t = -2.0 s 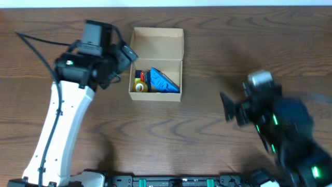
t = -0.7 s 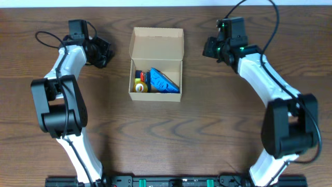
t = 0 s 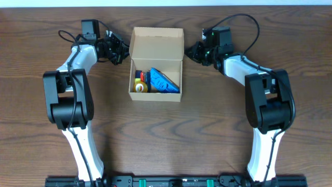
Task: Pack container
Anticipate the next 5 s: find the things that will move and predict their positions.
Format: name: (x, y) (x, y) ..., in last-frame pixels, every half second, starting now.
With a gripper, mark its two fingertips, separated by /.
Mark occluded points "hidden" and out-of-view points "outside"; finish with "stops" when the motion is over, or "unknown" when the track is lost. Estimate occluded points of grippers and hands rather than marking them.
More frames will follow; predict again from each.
cardboard box with hinged lid: (156, 64) (155, 63) (154, 63) (155, 74) (155, 80) stops
robot's left gripper: (134, 49)/(134, 48) (135, 50)/(136, 50) (130, 45)/(130, 45) (126, 54)/(126, 54) (112, 53)/(112, 52) (103, 56)/(103, 56) (102, 57)/(103, 56) (88, 57)/(110, 44) (94, 52)/(117, 40) (105, 47)/(132, 41) (95, 87)/(124, 82)
robot's right gripper: (185, 51)/(185, 51) (177, 44)/(177, 44) (177, 34)/(177, 34) (171, 45)/(171, 45) (160, 74)/(160, 74) (157, 85)/(157, 85) (156, 84)/(156, 84) (143, 68)/(167, 58) (169, 70)/(193, 53) (206, 109)/(231, 90) (212, 126)/(237, 108)

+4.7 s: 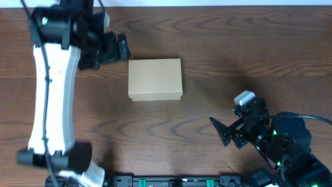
robot's left gripper: (101, 63)/(129, 57) (96, 105)/(123, 98) (80, 135)/(108, 130) (70, 124)/(102, 123) (75, 125)/(105, 124) (78, 125)/(106, 124) (82, 126)/(109, 124) stops
robot's right gripper: (211, 118)/(236, 99) (213, 130)/(237, 112) (213, 130)/(237, 112) (213, 130)/(237, 112) (213, 130)/(237, 112) (213, 130)/(237, 112) (213, 130)/(237, 112) (213, 130)/(237, 112) (213, 130)/(237, 112) (224, 130)/(251, 117) (229, 127)/(256, 122)

